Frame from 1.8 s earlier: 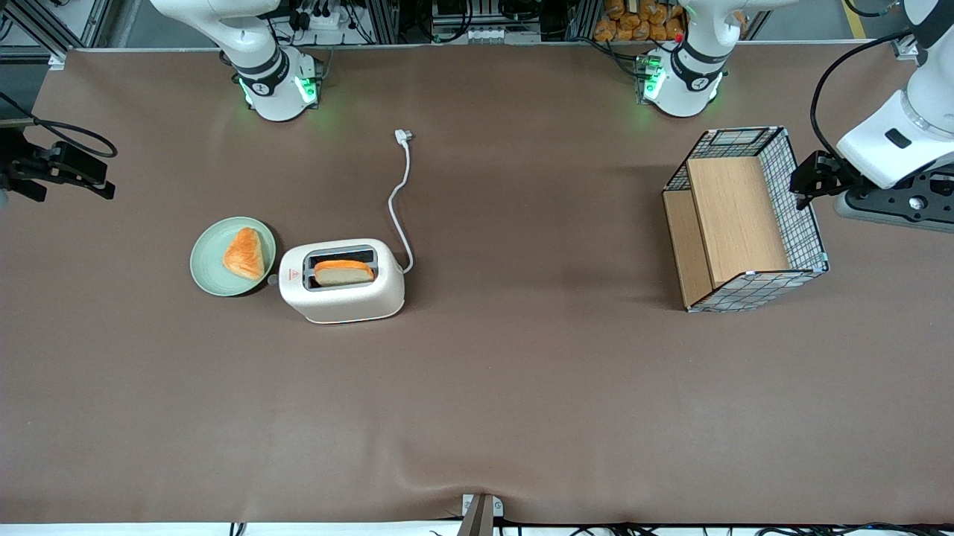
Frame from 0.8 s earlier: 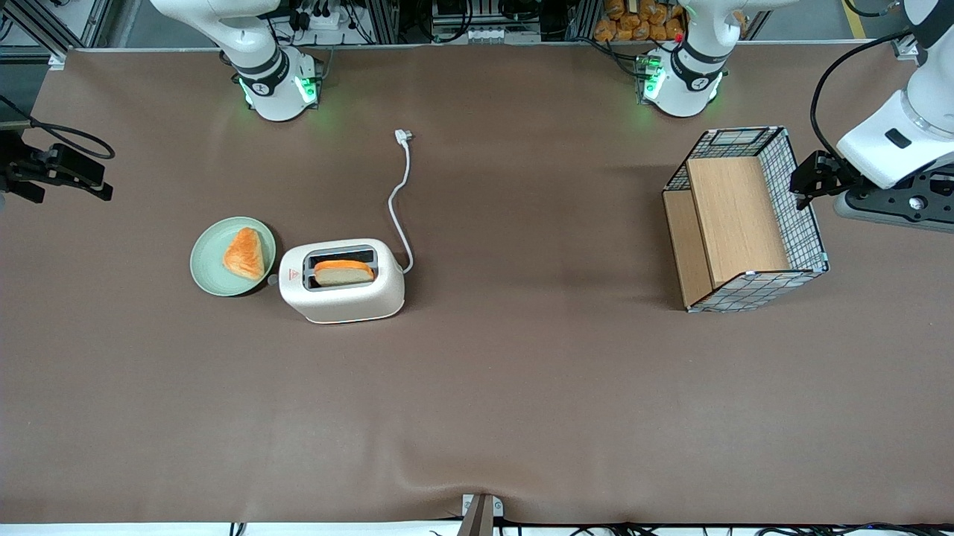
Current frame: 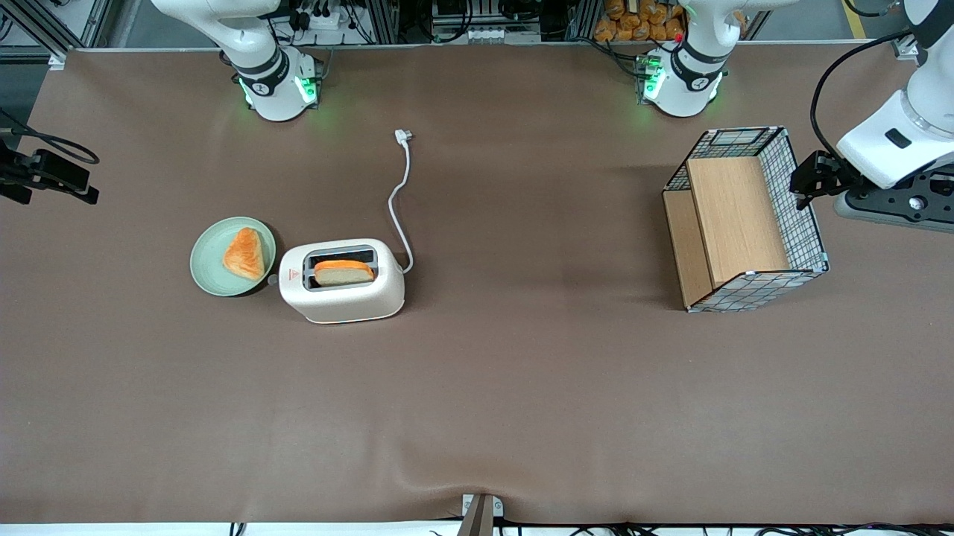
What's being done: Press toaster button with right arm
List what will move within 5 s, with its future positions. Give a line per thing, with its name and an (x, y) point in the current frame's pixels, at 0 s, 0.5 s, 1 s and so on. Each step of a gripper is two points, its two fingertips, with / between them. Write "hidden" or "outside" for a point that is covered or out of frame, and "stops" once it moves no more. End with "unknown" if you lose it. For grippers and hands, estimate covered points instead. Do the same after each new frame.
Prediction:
gripper: (33, 198)/(93, 198) (40, 196)/(100, 196) (43, 191)/(103, 190) (44, 191)/(103, 191) (52, 188)/(109, 188) (58, 189)/(114, 188) (59, 189)/(116, 188) (94, 204)/(139, 202) (164, 231)/(169, 231) (203, 246)/(204, 246) (229, 261)/(230, 261)

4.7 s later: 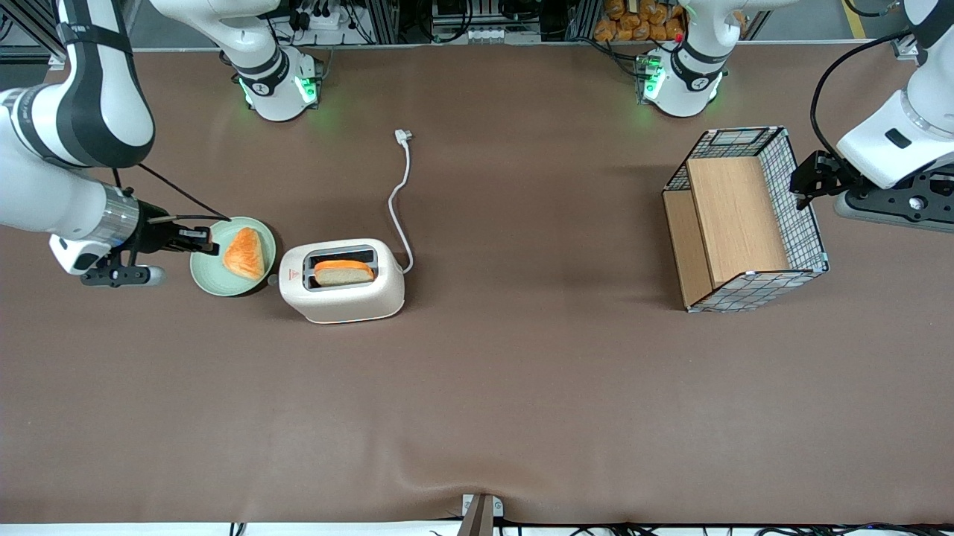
gripper: (220, 250)/(220, 250) (245, 263)/(246, 263) (261, 271)/(262, 271) (265, 279)/(266, 279) (270, 281)/(271, 281) (281, 281)/(281, 281) (283, 283)/(283, 283) (286, 285)/(286, 285) stops

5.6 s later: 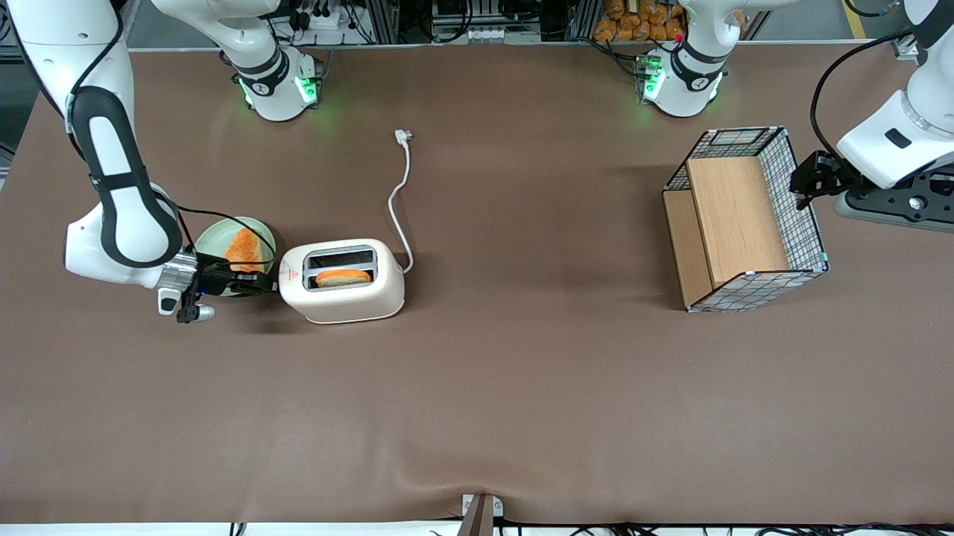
gripper: (291, 290)/(291, 290) (291, 290)/(291, 290) (290, 288)/(290, 288) (274, 288)/(274, 288) (236, 275)/(236, 275) (156, 248)/(156, 248) (111, 232)/(125, 230) (45, 183)/(101, 176) (53, 160)/(114, 152) stops

